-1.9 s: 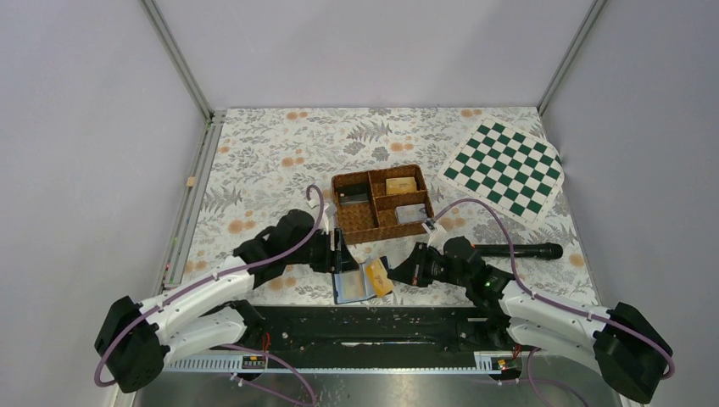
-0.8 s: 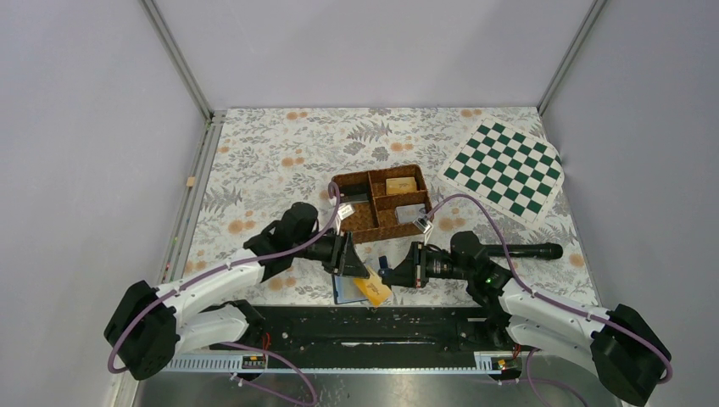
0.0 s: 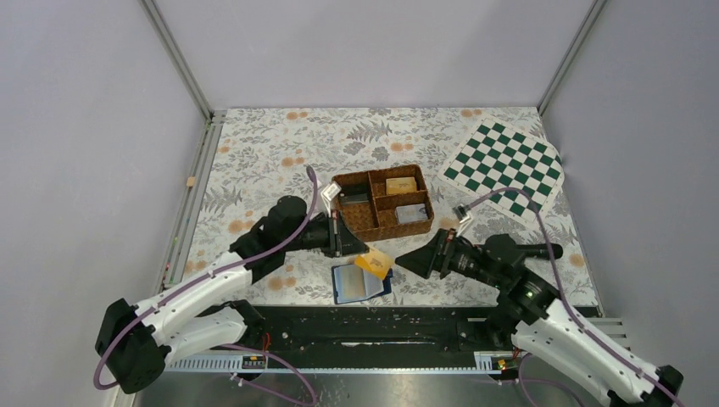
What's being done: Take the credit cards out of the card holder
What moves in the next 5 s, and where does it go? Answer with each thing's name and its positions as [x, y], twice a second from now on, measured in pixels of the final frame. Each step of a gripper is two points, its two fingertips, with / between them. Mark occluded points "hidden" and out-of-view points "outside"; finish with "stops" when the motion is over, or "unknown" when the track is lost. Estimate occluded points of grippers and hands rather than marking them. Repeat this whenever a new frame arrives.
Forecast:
gold credit card: [374, 262] [385, 197] [393, 182] [400, 182] [400, 181] [400, 181] [398, 180] [399, 182] [401, 181] stops
robot's left gripper: [368, 247]/[368, 247] [373, 179]/[374, 179] [385, 175]/[385, 175] [393, 174]/[393, 174] [394, 173]/[394, 173] [392, 171]/[392, 171] [389, 175]/[389, 175] [394, 176]/[394, 176] [400, 173]/[400, 173] [398, 174]/[401, 173] [388, 172]/[400, 168]
robot's right gripper: [396, 259]/[408, 256] [428, 244]/[447, 243] [430, 248]/[451, 246] [438, 256]/[459, 252] [441, 256]/[463, 252] [457, 255]/[482, 257] [481, 236]/[510, 237] [484, 227]/[516, 228] [486, 221]/[520, 223] [485, 220]/[519, 221] [479, 221]/[512, 223]

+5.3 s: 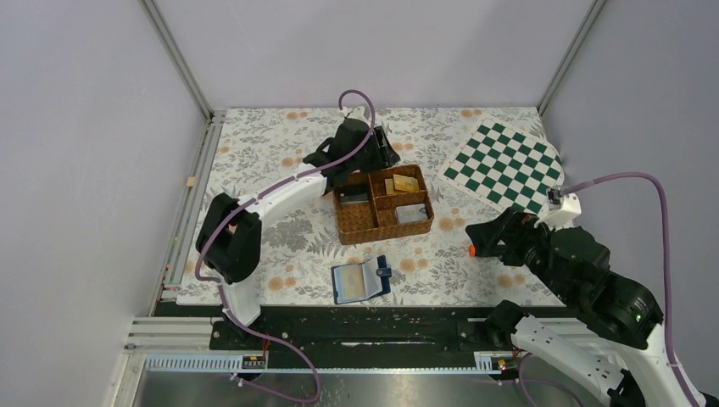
gold credit card: [406, 183] [406, 183] [406, 183] [405, 182] [403, 181] [403, 180] [402, 180] [395, 184] [388, 188] stops
robot's left gripper: [384, 161]/[397, 157] [384, 181]/[394, 179] [390, 181]/[398, 180] [398, 179]/[398, 179] [397, 178]/[397, 178] [394, 174]/[394, 174] [392, 175]/[392, 175] [388, 179]/[391, 177] [384, 176]/[389, 175] [374, 166]/[380, 165] [333, 242]/[339, 241]
robot's right gripper: [468, 226]/[497, 230] [464, 227]/[492, 234] [462, 223]/[493, 226] [462, 223]/[494, 225] [462, 223]/[494, 225] [461, 222]/[493, 225] [461, 222]/[493, 225] [461, 222]/[493, 225] [459, 223]/[491, 226] [438, 229]/[468, 232] [394, 262]/[409, 263]

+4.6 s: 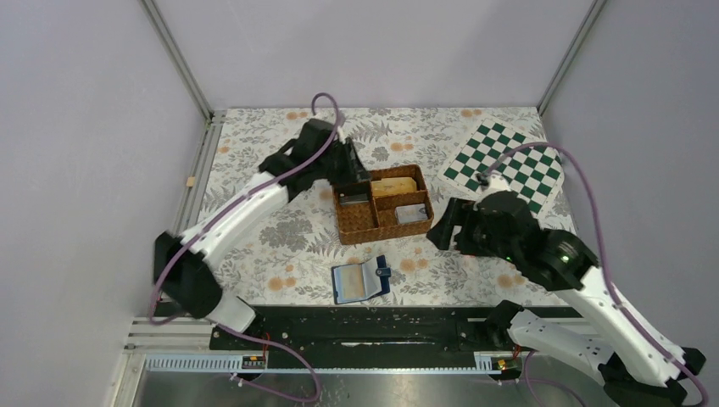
robot's left gripper: [364, 178]/[370, 176] [330, 259]/[336, 258] [332, 270]/[336, 269] [332, 276]/[337, 274] [337, 279]/[346, 277] [344, 281]/[349, 279] [345, 281]/[348, 280] [345, 278]/[349, 277] [345, 277]/[349, 276] [354, 272]/[356, 271] [357, 276]/[360, 275]
robot's right gripper: [428, 234]/[453, 236] [377, 267]/[392, 267] [339, 283]/[357, 279] [365, 285]/[377, 282] [377, 286]/[377, 286] [372, 289]/[377, 289] [368, 286]/[376, 285] [370, 287]/[370, 287] stops

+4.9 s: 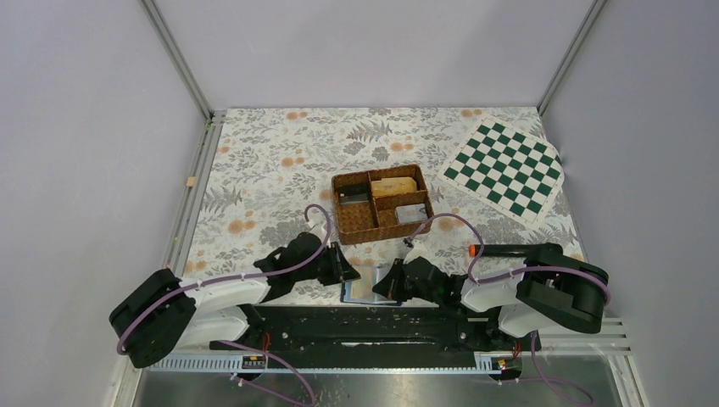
robot's left gripper: [357, 275]/[360, 275] [357, 277]/[362, 276] [352, 276]/[360, 276] [357, 279]/[364, 279] [366, 279]/[373, 279] [385, 279]/[391, 280] [393, 276]/[399, 276] [389, 276]/[396, 276] [377, 268]/[385, 268] [360, 283]/[366, 283] [358, 287]/[360, 287]
robot's right gripper: [374, 287]/[374, 287] [374, 288]/[374, 288] [374, 288]/[374, 288] [374, 288]/[374, 288] [377, 283]/[384, 284] [402, 269]/[406, 269] [398, 276]/[401, 275] [386, 289]/[390, 288] [391, 291]/[397, 290] [375, 283]/[381, 283] [371, 285]/[378, 285]

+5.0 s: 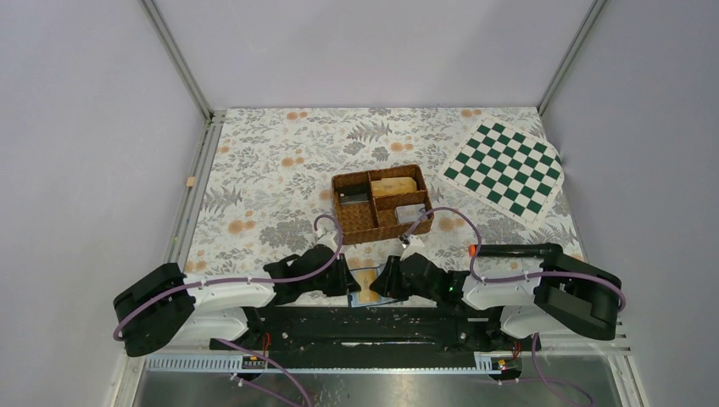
gold credit card: [367, 286] [366, 286] [364, 286] [364, 286] [363, 286] [362, 286] [365, 284] [373, 280] [392, 269] [395, 260] [393, 256]
robot's left gripper: [358, 287]/[360, 287] [359, 287]/[360, 287] [358, 287]/[360, 286] [357, 288]/[358, 288] [362, 287]/[363, 287] [352, 287]/[352, 287] [351, 289]/[352, 289] [354, 288]/[354, 288] [356, 286]/[356, 286] [361, 271]/[372, 270] [383, 264]/[391, 263]
robot's right gripper: [371, 285]/[377, 286] [369, 285]/[374, 285] [369, 285]/[373, 286] [369, 286]/[374, 286] [368, 285]/[371, 286] [368, 285]/[370, 285] [368, 284]/[370, 284] [378, 281]/[378, 281] [399, 271]/[399, 271] [403, 263]/[403, 263] [400, 255]/[400, 255]

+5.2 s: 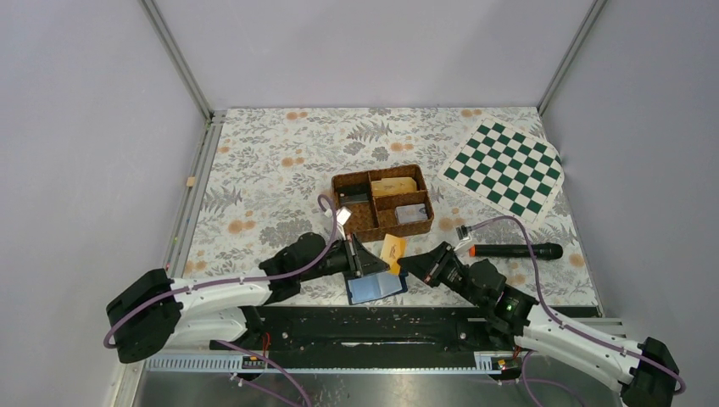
gold credit card: [392, 254] [387, 271] [381, 289] [383, 288] [386, 266] [388, 251] [385, 227] [385, 203] [390, 186] stops
robot's left gripper: [389, 265]/[389, 265] [373, 275]/[373, 275] [372, 297]/[372, 297] [373, 296]/[373, 296] [364, 263]/[369, 264] [374, 256]/[375, 256] [376, 240]/[376, 240] [375, 200]/[375, 200] [388, 188]/[388, 188] [392, 188]/[393, 188] [394, 186]/[395, 186]
robot's right gripper: [398, 260]/[399, 260] [400, 257]/[408, 252] [388, 278]/[399, 268] [386, 282]/[386, 282] [389, 261]/[389, 261] [394, 248]/[394, 248] [399, 243]/[405, 246] [419, 244]/[430, 248] [423, 250]/[437, 252] stops

